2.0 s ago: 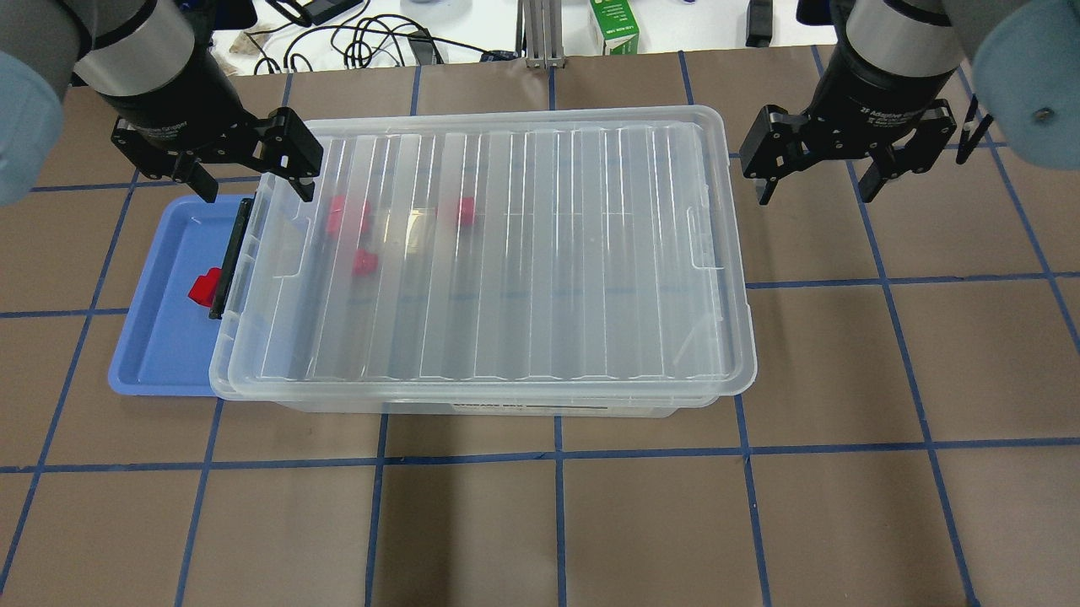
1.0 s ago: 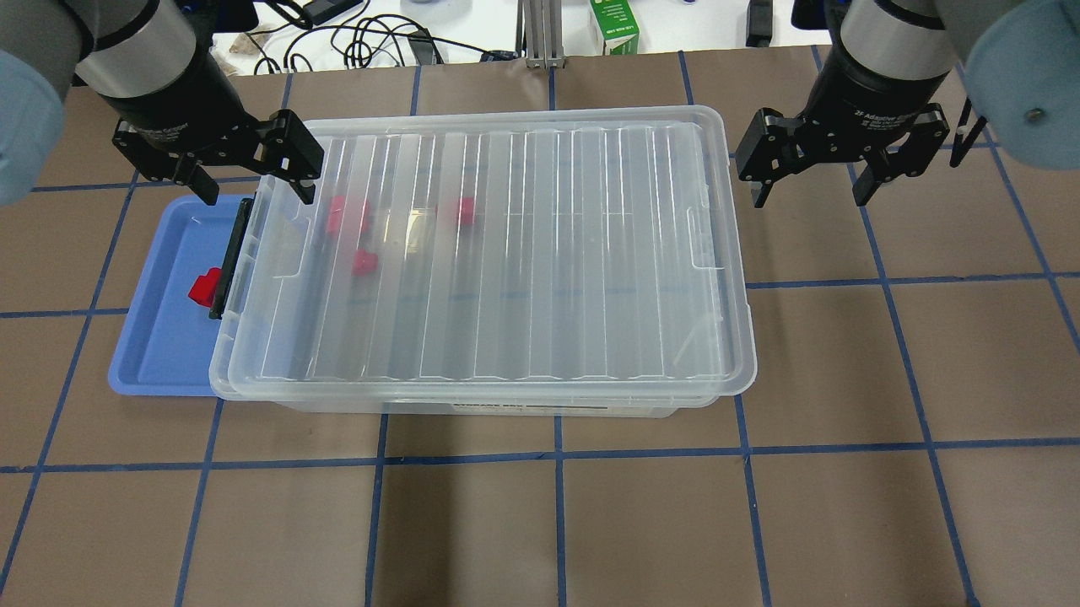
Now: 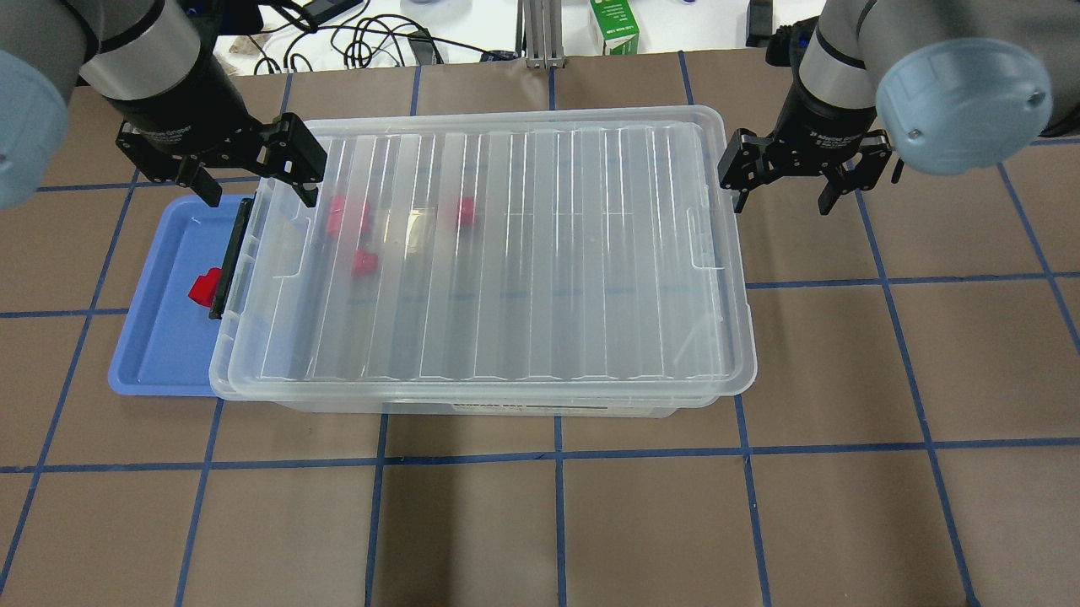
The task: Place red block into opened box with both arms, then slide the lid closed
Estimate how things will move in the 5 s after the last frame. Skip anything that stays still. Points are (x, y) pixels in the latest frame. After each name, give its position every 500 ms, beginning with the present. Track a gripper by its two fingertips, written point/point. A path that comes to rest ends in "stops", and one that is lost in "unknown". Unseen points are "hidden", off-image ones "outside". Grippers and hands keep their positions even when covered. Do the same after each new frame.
clear plastic lid: (491, 253) (491, 253) (491, 253) (491, 253) (504, 252) (524, 251) (560, 251) (584, 250) (610, 250) (638, 250) (650, 250)
robot's right gripper: (734, 206)/(812, 208) (716, 220)/(788, 224) (712, 226)/(783, 229) (713, 228)/(783, 231) (722, 226)/(791, 230) (739, 220)/(809, 226) (771, 212)/(841, 221) (794, 209)/(865, 217) (819, 208)/(890, 215) (844, 208)/(915, 214) (857, 209)/(929, 215)

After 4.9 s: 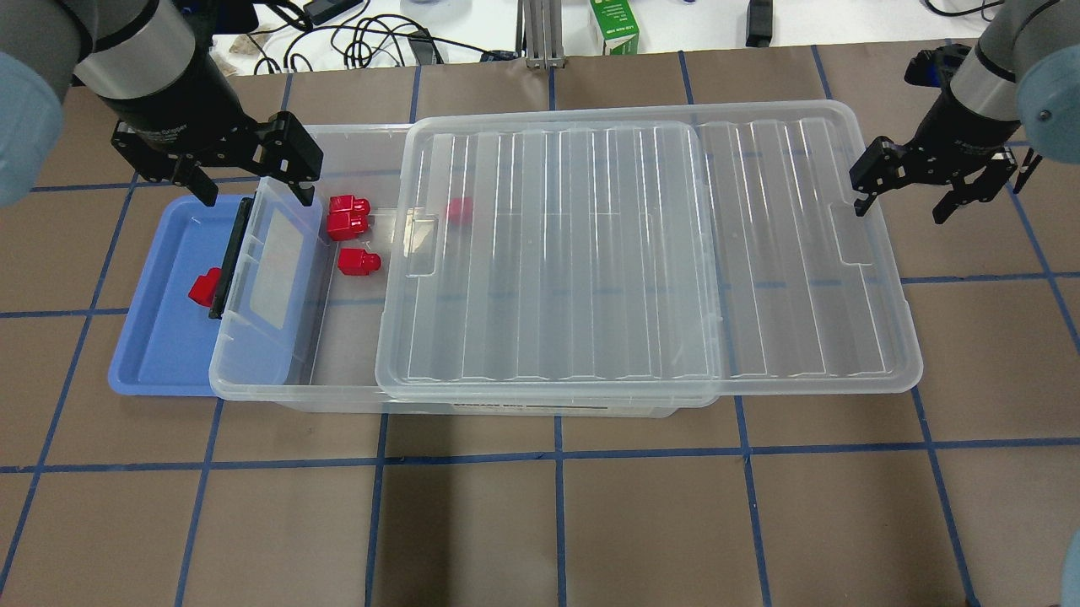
red block: (208, 288) (208, 288) (208, 288) (208, 288) (208, 288) (208, 288) (207, 288) (203, 282) (199, 277) (158, 236) (194, 199)
robot's left gripper: (218, 198)/(306, 197) (218, 198)/(306, 197) (205, 198)/(294, 197) (130, 207)/(211, 210) (72, 230)/(132, 241) (112, 255)/(160, 271) (151, 270)/(193, 283) (180, 283)/(214, 292) (193, 285)/(208, 288) (150, 247)/(167, 249) (183, 203)/(207, 206)
robot's right gripper: (855, 208)/(926, 215) (860, 210)/(932, 216) (862, 206)/(934, 212) (886, 176)/(968, 182) (860, 164)/(949, 170) (804, 175)/(893, 178) (792, 182)/(880, 183) stops

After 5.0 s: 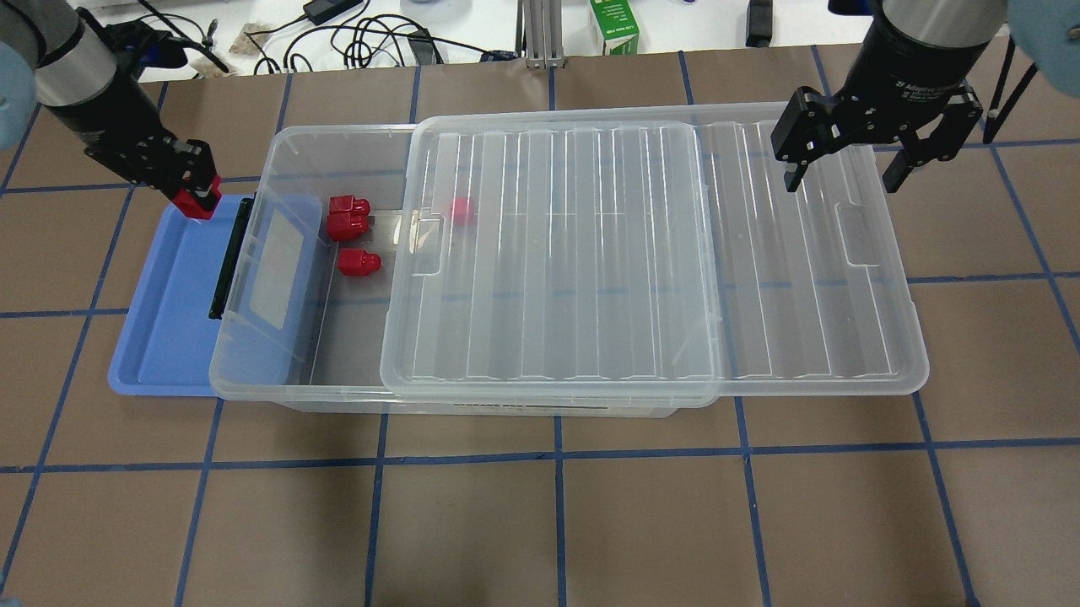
red block: (196, 197) (280, 221) (321, 259) (346, 279) (353, 295) (359, 308) (364, 320) stops
robot's left gripper: (186, 203)/(210, 205) (270, 224)/(296, 224) (312, 264)/(336, 264) (335, 284)/(358, 284) (345, 300)/(367, 299) (343, 316)/(364, 316) (337, 318)/(370, 317) (317, 295)/(370, 293) (259, 225)/(331, 220) (198, 165)/(285, 162) (221, 177)/(309, 179)
robot's right gripper: (787, 185)/(876, 185) (787, 191)/(876, 191) (785, 193)/(873, 193) (787, 193)/(876, 193) (786, 192)/(875, 192) (786, 192)/(875, 192) (786, 198)/(874, 198) (785, 199)/(873, 199) (785, 199)/(873, 199) (797, 198)/(887, 196) (865, 188)/(957, 182)

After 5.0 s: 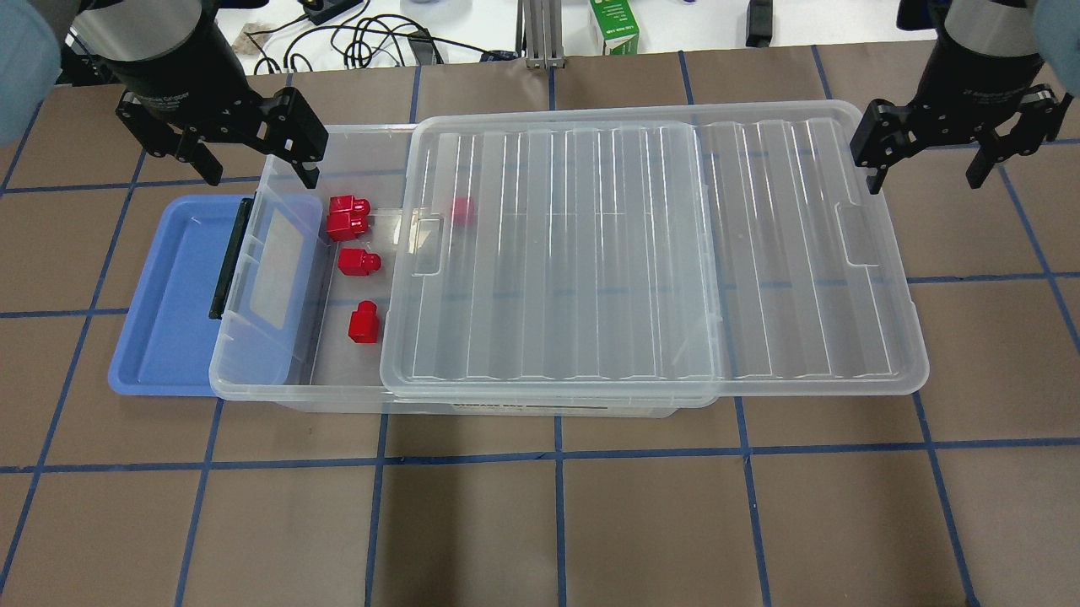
clear plastic lid: (655, 250) (655, 250) (655, 250) (645, 250) (625, 250) (576, 251) (528, 253) (498, 255) (489, 256) stops
robot's right gripper: (868, 187)/(959, 182) (898, 201)/(981, 197) (906, 222)/(985, 217) (897, 241)/(975, 239) (866, 239)/(941, 239) (814, 237)/(888, 240) (766, 240)/(838, 245) (739, 246)/(811, 249) (736, 247)/(808, 250) (737, 245)/(809, 247) (745, 211)/(820, 213)

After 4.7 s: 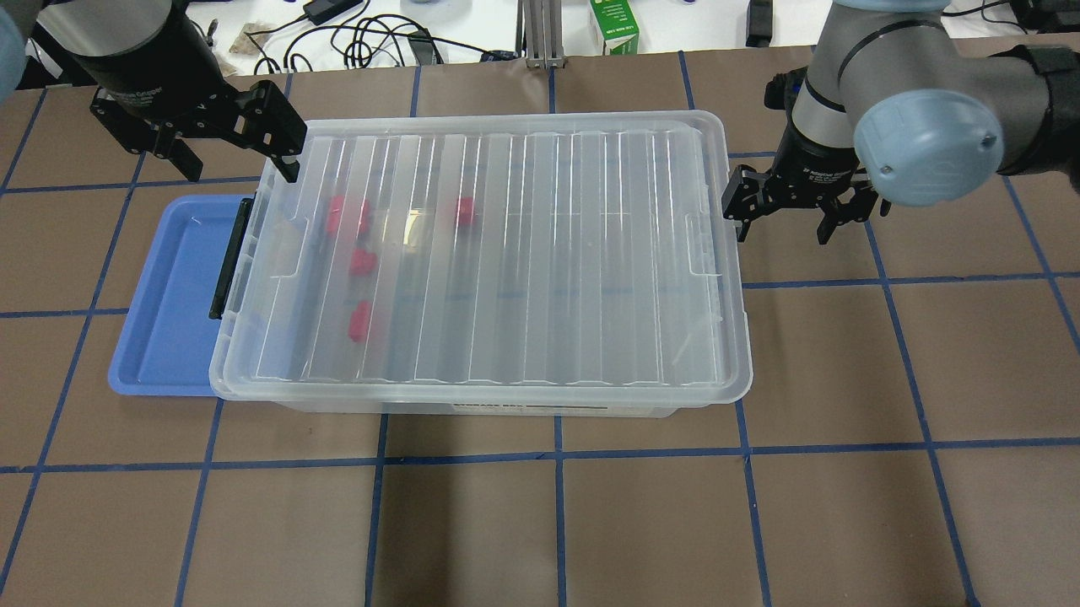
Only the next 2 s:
robot's right gripper: (739, 234)/(812, 236) (751, 192)/(830, 195) (756, 193)/(840, 201) (764, 197)/(854, 207) (767, 202)/(857, 212)

